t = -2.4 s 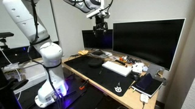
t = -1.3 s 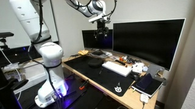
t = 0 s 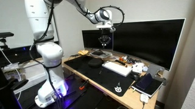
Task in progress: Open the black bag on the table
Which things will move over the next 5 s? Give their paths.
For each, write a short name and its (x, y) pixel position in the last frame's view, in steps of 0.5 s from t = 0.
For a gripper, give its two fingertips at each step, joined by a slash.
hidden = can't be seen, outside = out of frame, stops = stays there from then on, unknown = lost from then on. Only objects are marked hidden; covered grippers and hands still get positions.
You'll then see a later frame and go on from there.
gripper: (104, 48)/(104, 48) (105, 49)/(105, 49) (105, 49)/(105, 49) (105, 52)/(105, 52) (104, 57)/(104, 57) (102, 59)/(102, 59) (102, 61)/(102, 61) (102, 62)/(102, 62) (102, 62)/(102, 62) (101, 63)/(101, 63) (101, 64)/(101, 64)

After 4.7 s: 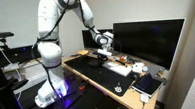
gripper: (101, 64)/(101, 64) (100, 65)/(100, 65) (100, 65)/(100, 65) (100, 65)/(100, 65) (100, 65)/(100, 65) (100, 64)/(100, 64) (99, 63)/(99, 63) (98, 60)/(98, 60) (96, 58)/(96, 58) (94, 56)/(94, 56) (92, 54)/(92, 54)

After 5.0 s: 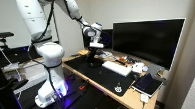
gripper: (92, 54)/(92, 54) (90, 52)/(89, 52) (87, 51)/(87, 51) (85, 51)/(85, 51) (84, 51)/(84, 51) (86, 52)/(86, 52) (88, 55)/(88, 55) (90, 57)/(89, 56) (93, 58)/(87, 57) (95, 57)/(88, 55) (97, 57)/(89, 56)

